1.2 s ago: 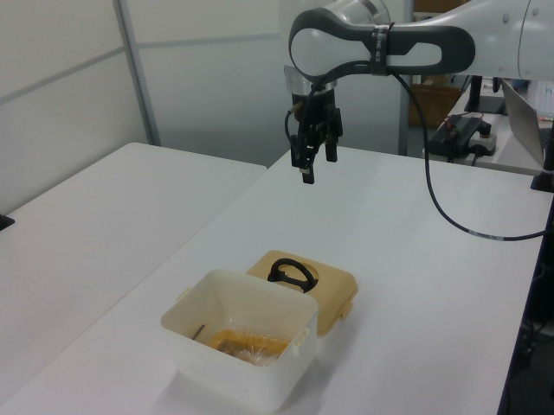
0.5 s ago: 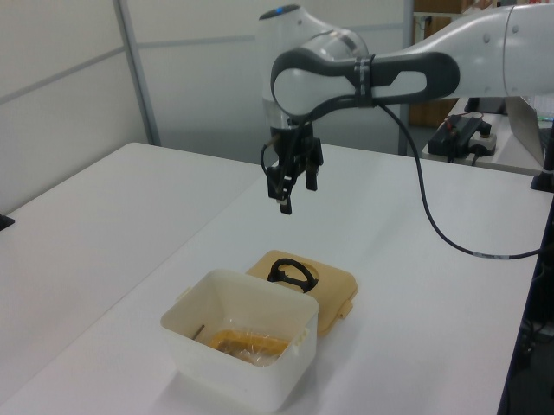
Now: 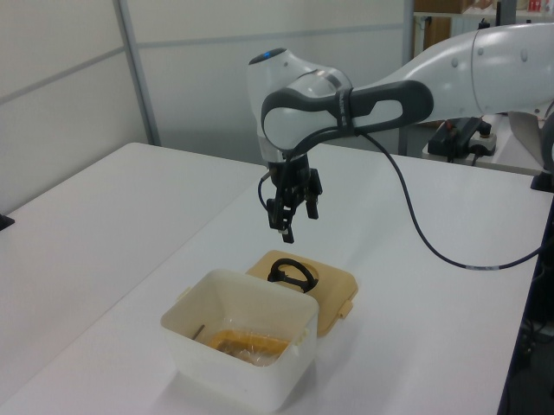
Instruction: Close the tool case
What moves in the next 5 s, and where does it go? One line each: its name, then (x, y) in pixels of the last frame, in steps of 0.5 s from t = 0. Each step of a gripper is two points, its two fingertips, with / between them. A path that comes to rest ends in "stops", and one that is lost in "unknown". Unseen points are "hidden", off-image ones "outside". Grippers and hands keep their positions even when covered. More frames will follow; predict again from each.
tan case lid with black handle: (295, 291) (295, 291) (295, 291) (294, 292) (301, 288) (319, 244) (307, 241) (285, 251) (272, 271) (259, 296) (250, 308)
gripper: (313, 218)/(290, 241) (300, 240)/(277, 262) (295, 258)/(275, 281) (292, 266)/(283, 277) (293, 266)/(291, 269) (320, 220)/(318, 222) (313, 197)/(310, 199) (285, 220)/(282, 223) (269, 240)/(267, 243) (256, 262)/(254, 265) (246, 274)/(243, 277)

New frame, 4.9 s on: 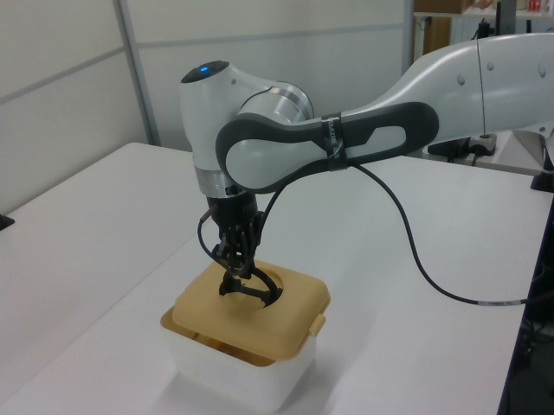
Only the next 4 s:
tan case lid with black handle: (252, 308) (245, 311) stops
gripper: (248, 274)/(246, 277) (241, 273)/(238, 276) (238, 282)/(235, 286) (239, 281)/(233, 288) (246, 270)/(224, 294) (253, 252)/(224, 282) (288, 210)/(263, 238) (319, 176)/(294, 199) (336, 162)/(313, 183)

